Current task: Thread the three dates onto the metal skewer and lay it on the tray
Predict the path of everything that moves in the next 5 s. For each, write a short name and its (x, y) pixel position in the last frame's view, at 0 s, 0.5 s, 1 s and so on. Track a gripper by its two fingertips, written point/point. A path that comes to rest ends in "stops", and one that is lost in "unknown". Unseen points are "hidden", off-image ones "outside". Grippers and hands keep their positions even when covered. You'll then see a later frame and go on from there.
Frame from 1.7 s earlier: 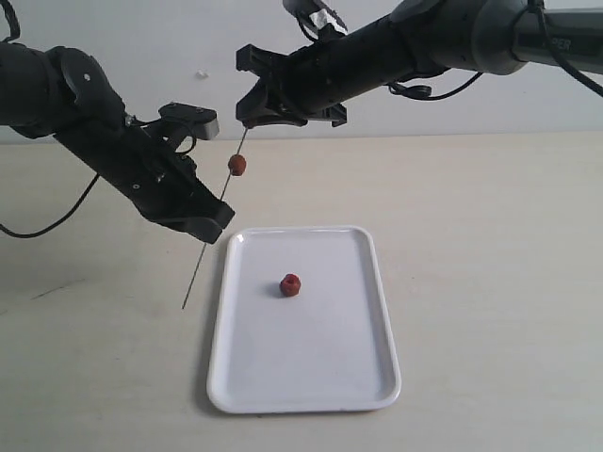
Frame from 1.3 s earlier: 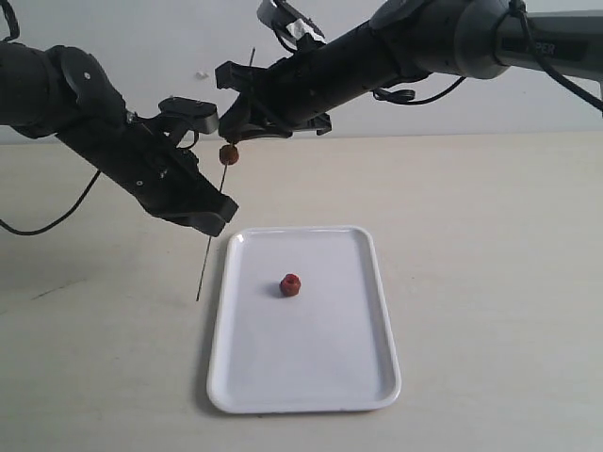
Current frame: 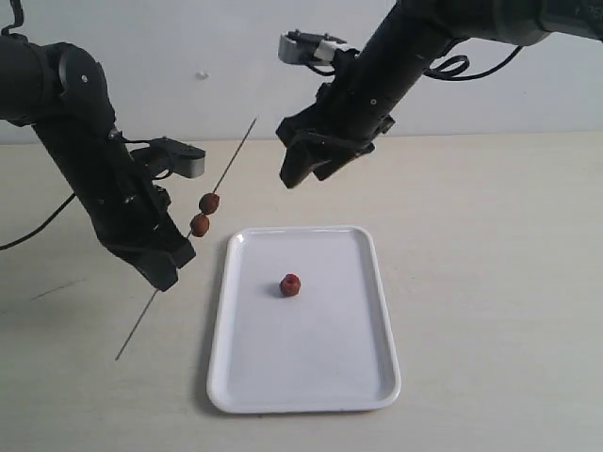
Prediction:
thin metal skewer: (187, 239) (175, 247) (171, 250) (172, 248) (172, 247) (174, 247) (203, 249) (226, 252) (230, 246) (224, 241) (222, 240)
red date: (200, 225) (190, 232) (186, 235) (187, 233) (187, 232) (189, 232) (217, 234) (239, 238) (241, 233) (234, 228) (233, 227)
dark red date: (209, 203) (200, 211) (197, 214) (197, 213) (198, 211) (199, 211) (226, 212) (246, 215) (247, 210) (241, 205) (239, 204)
red date: (290, 284) (290, 284) (292, 284) (295, 282) (298, 281) (299, 260) (319, 186) (312, 118) (285, 103) (290, 101) (279, 101)
robot's left gripper: (171, 284)/(173, 285) (150, 298)/(151, 298) (152, 294)/(153, 295) (153, 292)/(155, 293) (153, 292)/(155, 293) (153, 292)/(155, 293) (186, 290)/(187, 290) (212, 307)/(213, 308) (216, 299)/(217, 300) (210, 291)/(211, 291) (210, 291)/(211, 291)
robot's right gripper: (281, 178)/(314, 172) (284, 279)/(315, 257) (275, 282)/(307, 262) (277, 297)/(308, 279) (281, 297)/(310, 277) (290, 285)/(303, 277) (321, 185)/(333, 182) (292, 101)/(303, 106) (272, 98)/(282, 104) (283, 96)/(292, 102) (271, 92)/(280, 99)

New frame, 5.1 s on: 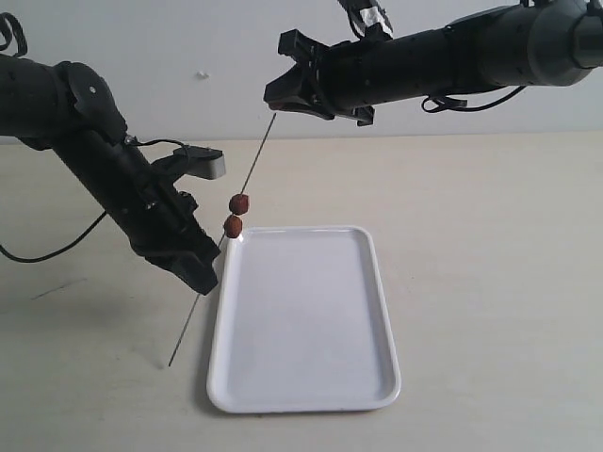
thin metal skewer: (222, 240) (222, 240) (222, 240) (222, 241) (227, 239) (246, 211) (261, 173) (263, 167) (261, 175) (262, 198) (269, 223)
red date: (233, 227) (233, 227) (233, 227) (233, 228) (238, 224) (253, 195) (264, 160) (265, 158) (265, 167) (268, 186) (275, 207)
dark red date: (239, 204) (239, 204) (239, 204) (239, 205) (243, 201) (257, 172) (268, 139) (269, 137) (269, 146) (273, 166) (281, 187)
red date: (275, 101) (276, 105) (276, 106) (274, 106) (274, 106) (274, 108) (271, 114) (272, 117) (273, 126) (277, 145) (285, 167)
robot's left gripper: (210, 291)/(211, 291) (210, 291)/(212, 291) (210, 291)/(212, 291) (210, 291)/(212, 291) (214, 291)/(216, 291) (246, 260)/(247, 260) (262, 218)/(263, 218) (263, 214)/(264, 214) (253, 219)/(255, 220) (238, 238)/(239, 238) (269, 267)/(270, 267)
robot's right gripper: (265, 94)/(274, 101) (264, 102)/(273, 108) (265, 100)/(274, 106) (261, 100)/(270, 106) (259, 102)/(268, 108) (263, 104)/(272, 110) (258, 111)/(268, 116) (257, 112)/(270, 119) (245, 108)/(279, 126) (267, 53)/(302, 79) (319, 66)/(359, 84)

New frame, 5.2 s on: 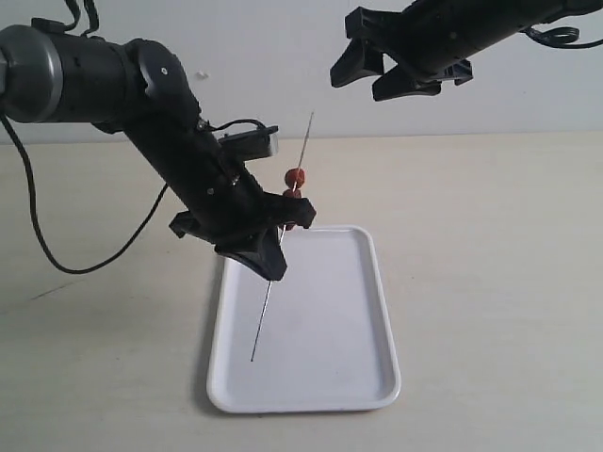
thin metal skewer: (283, 235) (285, 292) (285, 305) (290, 309) (296, 314) (301, 317) stops
red date: (287, 219) (289, 271) (289, 283) (295, 286) (300, 288) stops
dark red date: (292, 198) (290, 252) (291, 266) (299, 270) (307, 274) (314, 277) stops
red date: (295, 178) (292, 234) (294, 250) (302, 253) (311, 257) (318, 260) stops
robot's left gripper: (280, 275)/(282, 275) (287, 324)/(289, 324) (283, 333)/(290, 332) (272, 332)/(298, 328) (267, 246)/(269, 246) (213, 170)/(213, 170) (99, 142)/(100, 142) outside outside outside (21, 359)/(22, 359)
robot's right gripper: (329, 73)/(370, 90) (341, 88)/(384, 102) (341, 90)/(384, 105) (342, 93)/(384, 106) (394, 129)/(412, 132) (408, 124)/(408, 124) (478, 84)/(478, 83) (574, 85)/(574, 85) outside outside outside

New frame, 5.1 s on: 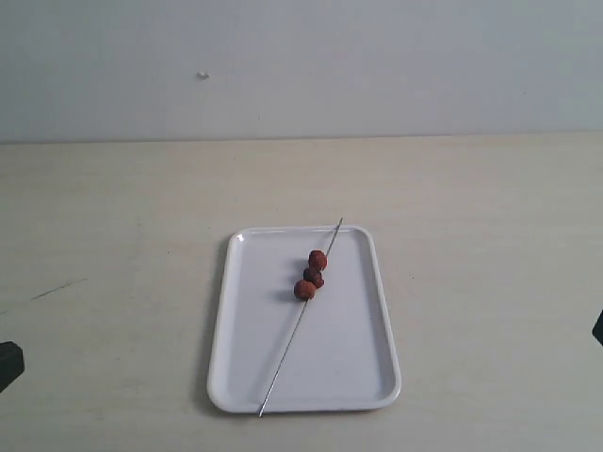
robot's left gripper: (23, 361)/(23, 362) (22, 362)/(22, 362) outside outside outside outside stops

